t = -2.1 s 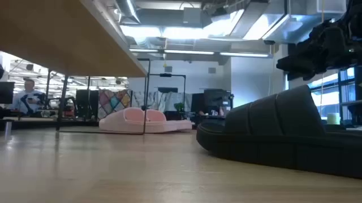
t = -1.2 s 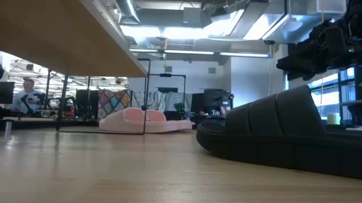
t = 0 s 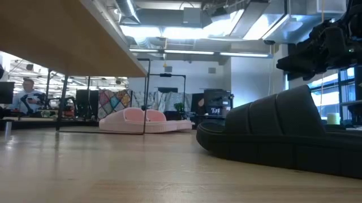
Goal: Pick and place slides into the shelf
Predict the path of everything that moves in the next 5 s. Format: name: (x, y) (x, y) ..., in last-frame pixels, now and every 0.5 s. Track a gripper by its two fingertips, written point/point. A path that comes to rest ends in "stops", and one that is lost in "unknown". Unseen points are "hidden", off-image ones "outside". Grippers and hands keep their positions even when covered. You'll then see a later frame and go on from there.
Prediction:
robot's right gripper: (278, 63)/(276, 66) (278, 63)/(276, 66) (278, 63)/(276, 66) (278, 62)/(276, 66) (278, 62)/(276, 66) (277, 62)/(276, 66) (277, 63)/(276, 67) (277, 63)/(276, 67) (279, 33)/(278, 37) (280, 26)/(279, 29) (279, 27)/(278, 32)

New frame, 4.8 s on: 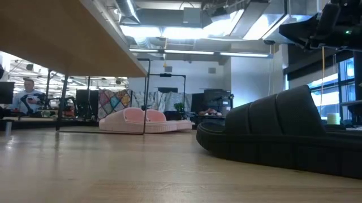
pink slide sandal: (157, 121) (157, 121) (157, 121) (157, 121) (157, 121) (157, 121) (157, 121) (157, 121) (159, 120) (161, 116) (170, 91)
pink slide sandal: (137, 122) (137, 122) (137, 122) (137, 122) (137, 122) (137, 122) (137, 122) (136, 122) (131, 122) (127, 122) (127, 122)
robot's right gripper: (279, 28)/(278, 32) (279, 26)/(278, 33) (264, 24)/(266, 30) (214, 43)/(218, 44) (173, 78)/(175, 73) (164, 99)/(166, 96) (159, 113)/(160, 111) (158, 120)/(160, 119) (156, 120)/(157, 120) (157, 117)/(157, 117) (174, 92)/(174, 92)

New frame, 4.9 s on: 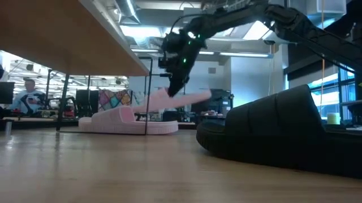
pink slide sandal: (169, 100) (176, 52) (152, 19) (134, 26) (117, 33) (119, 41) (122, 48) (124, 53) stops
robot's left gripper: (93, 60)/(98, 56) (93, 60)/(98, 56) (87, 59)/(94, 58) (74, 64)/(84, 64) stops
robot's right gripper: (169, 97)/(169, 97) (174, 49)/(174, 49) (150, 19)/(151, 19) (116, 27)/(116, 27) (102, 30)/(102, 30) (108, 50)/(108, 50) (109, 51)/(110, 52) (110, 52)/(114, 55) (113, 54)/(119, 57) (112, 55)/(121, 57) (121, 45)/(131, 48)

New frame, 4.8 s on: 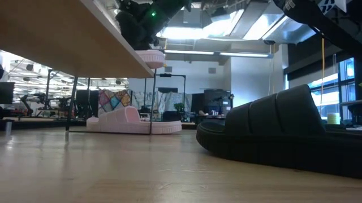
robot's left gripper: (74, 65)/(84, 65) (74, 65)/(84, 65) (74, 65)/(84, 65) (74, 66)/(84, 67) (74, 64)/(84, 64) (90, 58)/(95, 55) (87, 70)/(93, 69) (84, 59)/(91, 59) (81, 61)/(89, 60) stops
robot's right gripper: (116, 54)/(126, 56) (144, 30)/(151, 35) (168, 28)/(168, 38) (170, 74)/(172, 80) (172, 91)/(173, 96) (172, 91)/(173, 96) (172, 91)/(173, 96) (174, 92)/(175, 97) (175, 93)/(172, 104) (176, 105)/(176, 117) (173, 106)/(172, 117)

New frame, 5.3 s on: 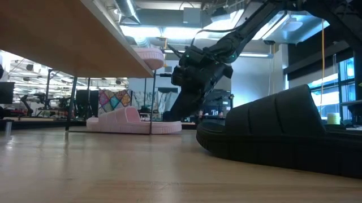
pink slide sandal: (132, 122) (137, 122) (143, 121) (148, 122) (149, 123) (149, 123) (149, 123) (149, 123) (150, 121) (179, 95) (184, 29)
robot's right gripper: (171, 112)/(172, 121) (172, 119)/(178, 124) (179, 125)/(187, 128) (178, 117)/(186, 119) (187, 118)/(196, 118) (188, 123)/(199, 126) (182, 125)/(195, 131) (185, 131)/(190, 134) (189, 122)/(191, 122) (209, 79)/(211, 79) (220, 28)/(222, 29)

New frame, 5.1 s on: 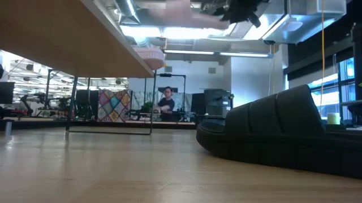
pink slide sandal: (186, 16) (175, 1) (164, 1) (122, 3) (114, 14) (112, 22) (109, 32) (107, 32) (106, 32) stops
robot's right gripper: (220, 22)/(221, 24) (208, 7)/(209, 10) outside (155, 14)/(158, 18) (152, 27)/(155, 32) (149, 39)/(152, 43) (144, 45)/(148, 49) (141, 41)/(149, 51) (140, 39)/(148, 50) (137, 33)/(155, 57) (158, 9)/(175, 34)

